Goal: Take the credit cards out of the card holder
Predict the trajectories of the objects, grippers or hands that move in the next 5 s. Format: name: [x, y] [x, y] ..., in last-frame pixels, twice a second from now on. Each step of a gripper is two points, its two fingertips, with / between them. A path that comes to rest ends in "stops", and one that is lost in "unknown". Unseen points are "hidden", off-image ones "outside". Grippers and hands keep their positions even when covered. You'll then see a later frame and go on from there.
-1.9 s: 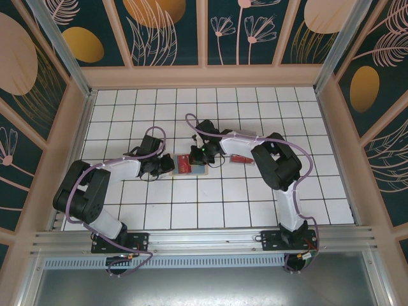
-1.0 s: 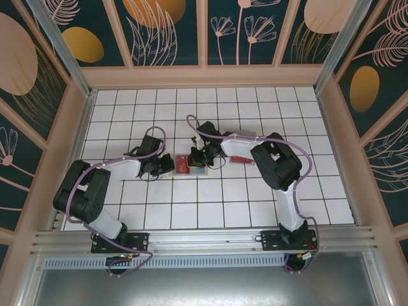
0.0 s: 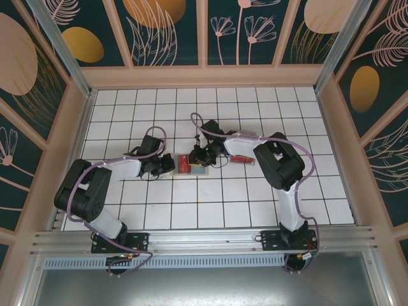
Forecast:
red credit card: [184, 164] [184, 164] [184, 164] [191, 162] [204, 152] [219, 138] [243, 149] hidden hidden hidden hidden
left gripper: [175, 168]/[173, 162] [175, 168]/[174, 162] [175, 168]/[174, 162] [175, 168]/[174, 162] [179, 161]/[178, 155] [186, 151]/[185, 144] [186, 147]/[184, 140] stops
right gripper: [189, 163]/[189, 157] [187, 163]/[188, 157] [190, 163]/[191, 158] [196, 161]/[197, 156] [208, 152]/[208, 148] [222, 142]/[220, 136] [242, 152]/[240, 148] [243, 159]/[240, 156] [242, 162]/[239, 158] [241, 163]/[239, 158] [239, 161]/[237, 155]

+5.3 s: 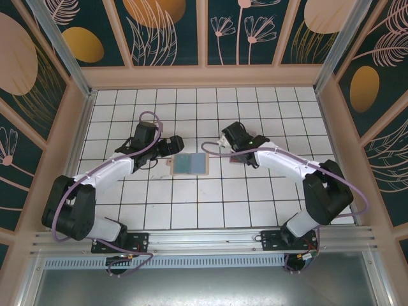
left gripper: [184, 147]/[182, 141] [182, 150]/[180, 144] [182, 160]/[181, 154] [183, 166]/[182, 160] [182, 166]/[180, 159] [184, 167]/[183, 160] [189, 165]/[188, 159] [194, 163]/[193, 156] [193, 161]/[193, 155] [187, 162]/[186, 155] [177, 165]/[177, 159]
right gripper: [237, 157]/[235, 151] [216, 149]/[214, 140] [207, 161]/[207, 152] [205, 165]/[205, 157] [205, 165]/[205, 157] [204, 165]/[204, 157] [204, 165]/[204, 157] [203, 165]/[203, 157] [203, 165]/[203, 157] [201, 161]/[201, 153] [190, 155]/[191, 149]

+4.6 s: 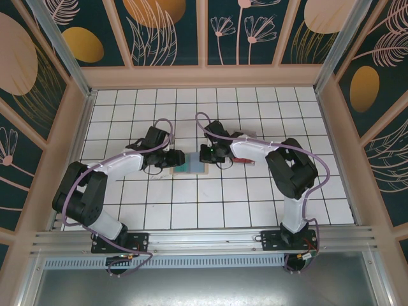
left gripper: [185, 162]/[184, 156] [175, 166]/[175, 160] stops
right gripper: [200, 160]/[201, 152] [188, 154]/[189, 148] [185, 159]/[186, 152] [186, 160]/[186, 153] stops

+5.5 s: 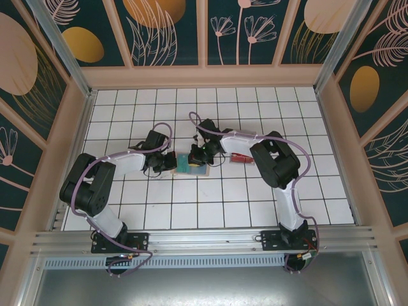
teal credit card: [184, 163] [185, 163] [185, 163] [186, 163] [187, 163] [188, 163] [188, 163] [188, 163] [190, 162] [197, 161] [205, 155]
right gripper: [188, 163]/[189, 157] [189, 163]/[190, 157] [189, 163]/[190, 157] [190, 163]/[190, 157] [191, 163]/[191, 157] [192, 162]/[192, 157] [192, 162]/[192, 157] [192, 162]/[192, 157] [194, 162]/[195, 156] [201, 160]/[201, 155] [208, 154]/[209, 149]

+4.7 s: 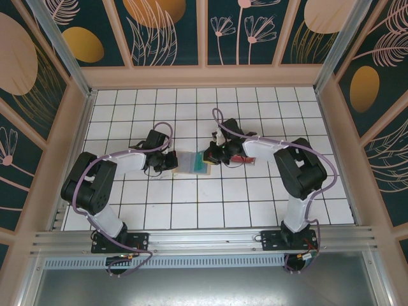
teal credit card: [200, 161] [213, 146] [225, 134] hidden hidden [243, 147] hidden hidden hidden hidden hidden
left gripper: [178, 166]/[177, 160] [182, 159]/[181, 153] [188, 149]/[187, 142] [187, 148]/[186, 141] [187, 149]/[186, 142] [187, 149]/[186, 142] [186, 152]/[185, 145] [184, 157]/[183, 151] [182, 162]/[181, 156] [186, 164]/[185, 158] [192, 163]/[191, 156]
right gripper: [203, 160]/[204, 155] [216, 147]/[215, 142] [233, 143]/[231, 138] [242, 152]/[240, 148] [240, 154]/[238, 149] [241, 151]/[239, 145] [235, 153]/[232, 146] [222, 160]/[220, 152] [209, 166]/[208, 158] [205, 168]/[205, 159] [205, 168]/[205, 159]

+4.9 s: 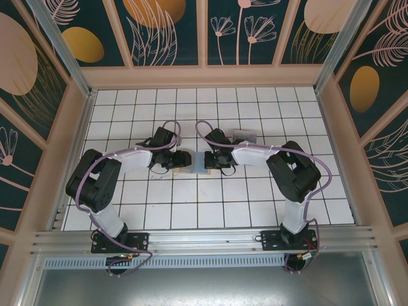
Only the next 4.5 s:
beige card holder: [192, 163] [193, 163] [200, 162] [200, 162] [200, 162] [200, 162] [200, 162] [201, 162] [198, 161] [195, 161]
pale pink credit card: [186, 161] [189, 161] [194, 161] [193, 161] [193, 161] [193, 161] [193, 161] [198, 160] [210, 151] [224, 137]
left gripper: [191, 163]/[191, 157] [196, 160]/[195, 154] [200, 161]/[199, 154] [189, 161]/[188, 155] [187, 166]/[187, 160] [186, 166]/[186, 160] [186, 166]/[186, 160] [187, 166]/[186, 160] [189, 159]/[188, 152] [193, 148]/[192, 141]
right gripper: [205, 168]/[205, 159] [205, 168]/[205, 159] [210, 164]/[210, 157] [207, 163]/[208, 155] [198, 157]/[199, 150] [197, 161]/[198, 155] [197, 162]/[198, 156] [203, 161]/[204, 156] [214, 152]/[214, 147] [226, 139]/[225, 134]

